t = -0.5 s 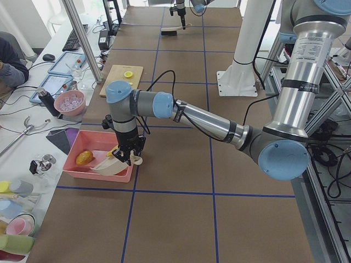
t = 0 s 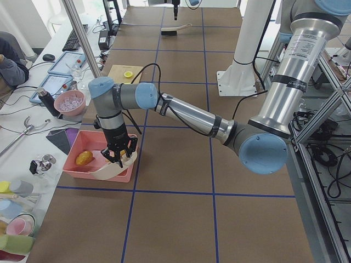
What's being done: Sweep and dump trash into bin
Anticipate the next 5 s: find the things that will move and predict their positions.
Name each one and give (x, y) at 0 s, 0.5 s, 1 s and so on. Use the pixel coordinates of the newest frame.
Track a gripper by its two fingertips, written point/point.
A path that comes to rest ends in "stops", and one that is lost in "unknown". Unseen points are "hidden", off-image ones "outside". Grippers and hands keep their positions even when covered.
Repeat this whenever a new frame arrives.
beige dustpan: (113, 168) (106, 158) (99, 149) (100, 135) (120, 109) (138, 92) (152, 92) (165, 93) (171, 93) (173, 93) (175, 94)
robot's left gripper: (122, 166)/(130, 163) (111, 163)/(118, 159) (104, 156)/(112, 152) (92, 135)/(101, 132) (110, 111)/(117, 111) (142, 96)/(148, 97) (162, 94)/(167, 95) (166, 98)/(171, 99) (169, 99)/(174, 100) (171, 99)/(178, 100) (168, 95)/(182, 98)
robot's right gripper: (176, 18)/(176, 13) (171, 8)/(172, 4) (171, 9)/(173, 4) (172, 9)/(173, 4) (174, 10)/(174, 4) (174, 9)/(175, 4) (174, 8)/(175, 3) (174, 7)/(175, 3) (175, 4)/outside stops

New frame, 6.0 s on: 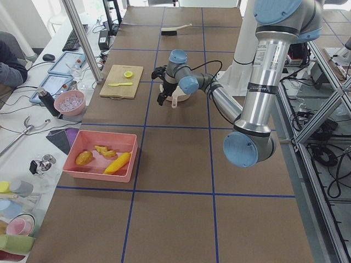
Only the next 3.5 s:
robot's left gripper: (160, 105)/(169, 96) (162, 117)/(164, 105) (159, 144)/(159, 130) (164, 184)/(164, 166) (170, 192)/(169, 173) (172, 189)/(171, 169) (172, 192)/(171, 173) (173, 196)/(171, 175)

